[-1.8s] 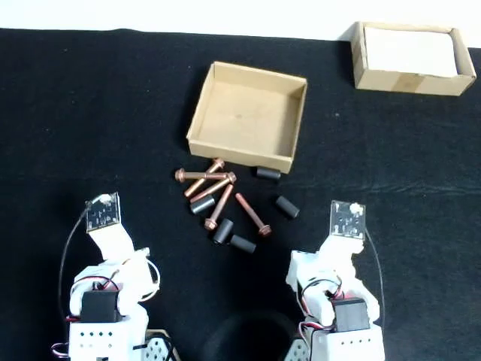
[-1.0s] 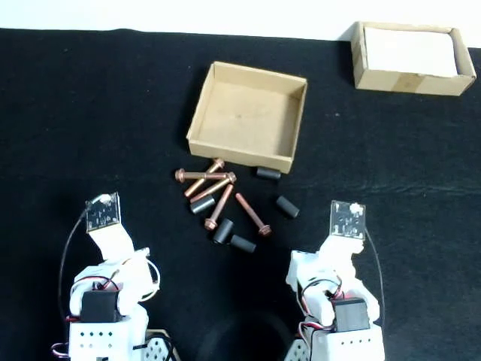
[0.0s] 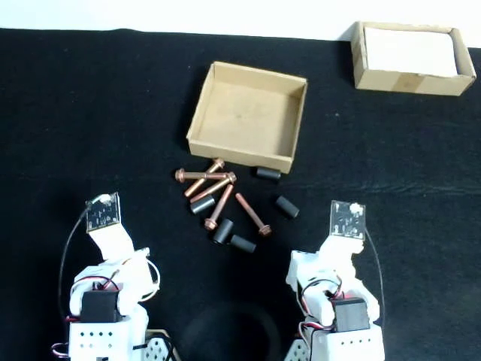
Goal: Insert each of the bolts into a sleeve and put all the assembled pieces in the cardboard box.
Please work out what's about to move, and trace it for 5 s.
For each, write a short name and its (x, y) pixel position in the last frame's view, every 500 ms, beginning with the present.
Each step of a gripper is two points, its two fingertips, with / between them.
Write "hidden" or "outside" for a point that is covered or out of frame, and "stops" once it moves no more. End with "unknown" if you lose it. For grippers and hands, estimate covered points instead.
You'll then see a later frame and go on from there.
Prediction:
left gripper: (129, 256)/(135, 257) (129, 256)/(135, 257) (129, 256)/(135, 257) (129, 256)/(135, 257) (129, 256)/(135, 257) (130, 252)/(136, 253) (128, 239)/(134, 240) (114, 207)/(122, 207) (119, 196)/(127, 196) (124, 184)/(132, 184) (129, 183)/(143, 180)
right gripper: (313, 253)/(320, 253) (313, 253)/(320, 253) (313, 253)/(320, 253) (313, 253)/(320, 253) (313, 253)/(320, 253) (313, 252)/(320, 251) (313, 241)/(320, 240) (311, 209)/(319, 210) (322, 213)/(330, 214) (333, 218)/(341, 217) (329, 217)/(341, 216)

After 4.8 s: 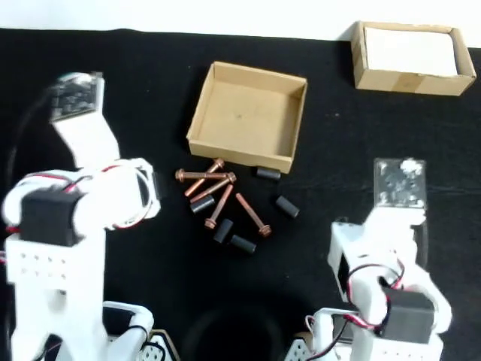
black sleeve: (287, 207) (287, 207) (287, 207) (287, 207) (287, 207) hidden hidden hidden (402, 236) hidden hidden
left gripper: (126, 178)/(135, 178) (133, 190)/(156, 183) (139, 203)/(176, 188) (141, 212)/(176, 196) (141, 218)/(163, 206) (141, 220)/(160, 209) (138, 220)/(157, 217) (176, 200)/(186, 212) (223, 201)/(221, 219) (247, 202)/(238, 220) (253, 205)/(243, 218)
right gripper: (340, 220)/(348, 220) (313, 213)/(329, 210) (287, 205)/(311, 200) (278, 204)/(301, 198) (280, 208)/(296, 202) (282, 190)/(296, 184) (334, 169)/(349, 168) (384, 215)/(399, 218) (391, 245)/(406, 250) (388, 260)/(403, 264) (384, 259)/(399, 263)

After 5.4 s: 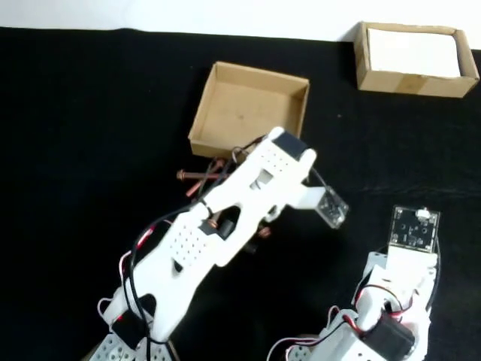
black sleeve: hidden hidden (374, 208) (325, 193) (306, 191) (300, 188) (300, 189) (300, 189) hidden (300, 189) (300, 189)
copper bolt: (254, 215) (264, 206) (275, 158) (228, 135) (213, 130) (252, 136) (290, 150) (309, 149) (311, 152) (305, 157) (302, 174)
left gripper: (253, 208)/(247, 214) (267, 202)/(260, 208) (277, 154)/(271, 160) (222, 132)/(233, 134) (207, 133)/(219, 135) (247, 137)/(260, 141) (284, 150)/(297, 154) (304, 148)/(316, 153) (306, 150)/(318, 156) (301, 156)/(313, 161) (295, 171)/(310, 177)
right gripper: (377, 256)/(392, 259) (378, 252)/(393, 255) (366, 208)/(381, 211) (317, 195)/(333, 195) (297, 193)/(314, 192) (292, 190)/(309, 190) stops

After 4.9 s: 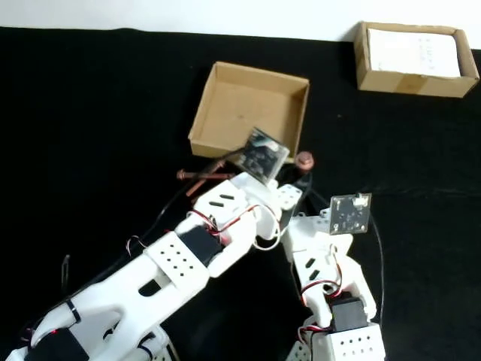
open cardboard box: (248, 117) (248, 117) (248, 117) (248, 117) (248, 117) (248, 117) (247, 116) (244, 114) (242, 111) stops
black sleeve: (300, 189) (302, 190) (321, 129) hidden hidden hidden hidden hidden hidden (247, 144) (247, 144)
copper bolt: (302, 171) (302, 185) (322, 123) (292, 82) hidden hidden hidden hidden hidden (246, 144) (246, 144)
left gripper: (298, 169)/(310, 174) (285, 177)/(310, 188) (196, 168)/(213, 196) (104, 183)/(113, 184) (103, 211)/(110, 208) (103, 211)/(110, 208) (103, 211)/(110, 208) (103, 211)/(110, 208) (103, 211)/(110, 208) (104, 211)/(111, 208) (115, 205)/(122, 203)
right gripper: (292, 192)/(308, 190) (294, 191)/(310, 190) (313, 129)/(329, 130) (285, 92)/(299, 89) (256, 135)/(266, 126) (256, 149)/(266, 136) (257, 160)/(267, 144) (264, 161)/(274, 147) (271, 161)/(280, 150) (287, 142)/(298, 133) (307, 138)/(322, 134)

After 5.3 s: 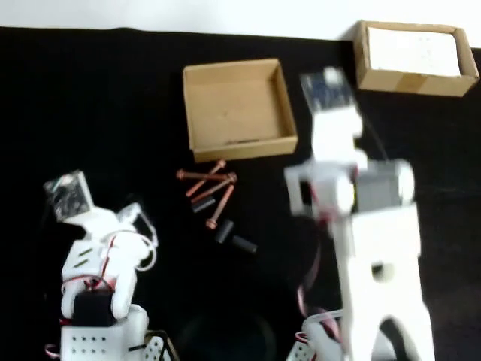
black sleeve: hidden hidden (334, 195) (333, 196) (331, 198) (330, 199) (329, 200) (328, 200) (329, 201) (328, 205) (313, 223)
copper bolt: (200, 176) (200, 176) (200, 176) (200, 173) (201, 170) (203, 176) (204, 176) (201, 178) (192, 173) (183, 153) (179, 123)
left gripper: (126, 197)/(135, 196) (151, 178)/(161, 171) (165, 172)/(181, 158) (172, 175)/(188, 157) (177, 178)/(192, 158) (190, 182)/(201, 166) (192, 181)/(199, 168) (188, 178)/(195, 170) (183, 171)/(191, 164) (173, 149)/(182, 144) (172, 115)/(183, 113)
right gripper: (312, 179)/(327, 176) (323, 203)/(338, 201) (326, 199)/(342, 198) (325, 198)/(341, 198) (324, 200)/(340, 199) (323, 201)/(339, 200) (322, 202)/(338, 200) (321, 202)/(337, 201) (322, 203)/(337, 201) (320, 208)/(336, 206) (304, 227)/(322, 223)

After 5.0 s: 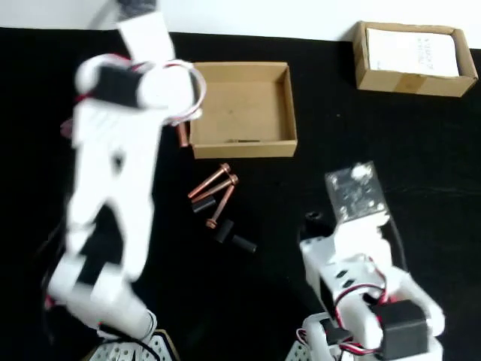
black sleeve: (313, 223) (303, 201) (305, 193) (304, 194) (304, 193) hidden (304, 191) stops
copper bolt: (179, 123) (180, 117) (247, 117) (291, 128) (304, 137) (306, 139) (302, 139) (300, 135) (303, 133) (306, 136) (310, 138)
left gripper: (172, 115)/(183, 113) (174, 113)/(186, 114) (241, 110)/(256, 114) (286, 120)/(301, 127) (300, 129)/(314, 136) (301, 139)/(315, 143) (298, 137)/(312, 141) (296, 127)/(310, 132) (298, 125)/(312, 130) (302, 128)/(316, 133) (305, 130)/(319, 136)
right gripper: (304, 227)/(322, 223) (294, 205)/(312, 202) (296, 195)/(315, 193) stops

